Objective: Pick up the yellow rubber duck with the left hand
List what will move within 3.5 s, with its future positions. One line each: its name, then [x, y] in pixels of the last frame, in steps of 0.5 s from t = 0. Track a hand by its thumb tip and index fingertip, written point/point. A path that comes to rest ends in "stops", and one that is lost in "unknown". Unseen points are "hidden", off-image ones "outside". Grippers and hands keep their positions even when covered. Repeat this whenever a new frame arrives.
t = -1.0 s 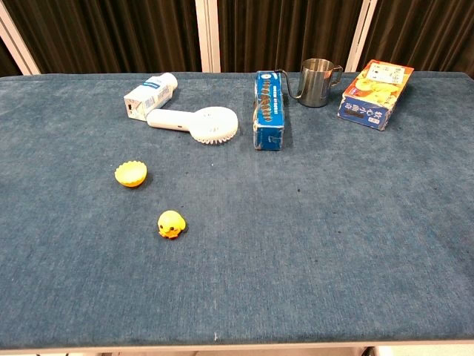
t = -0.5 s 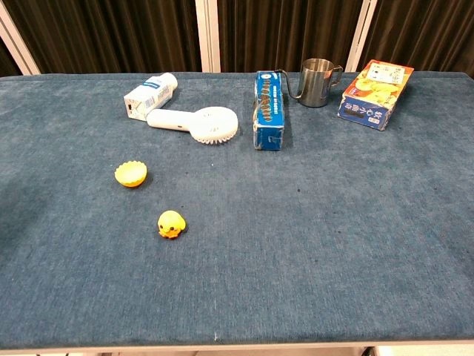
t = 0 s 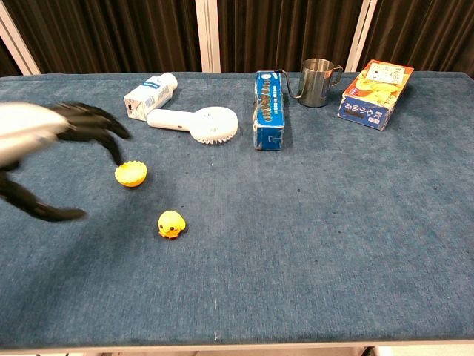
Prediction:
yellow rubber duck: [171, 224] [171, 224] [171, 224] [163, 193] [135, 154] [129, 165] [131, 168] [131, 170]
left robot hand: [84, 214]/[120, 163] [143, 231]/[170, 200] [163, 233]/[179, 212] [155, 202]/[168, 180] [129, 160]/[138, 142] [123, 169]/[133, 151] [122, 169]/[140, 144] outside

